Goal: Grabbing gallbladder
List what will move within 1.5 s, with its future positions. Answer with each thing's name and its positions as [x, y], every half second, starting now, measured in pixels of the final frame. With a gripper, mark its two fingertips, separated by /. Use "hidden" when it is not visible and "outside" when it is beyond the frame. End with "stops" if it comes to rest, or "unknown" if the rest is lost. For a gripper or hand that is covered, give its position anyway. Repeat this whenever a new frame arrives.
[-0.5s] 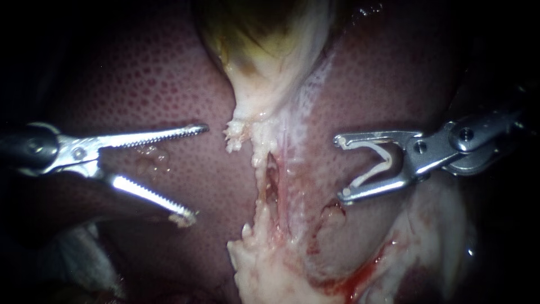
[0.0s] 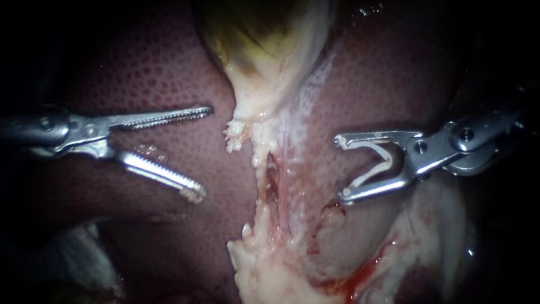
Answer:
left gripper: [213, 111]/[202, 195] [242, 107]/[246, 148] [229, 111]/[231, 136] [219, 115]/[219, 126]

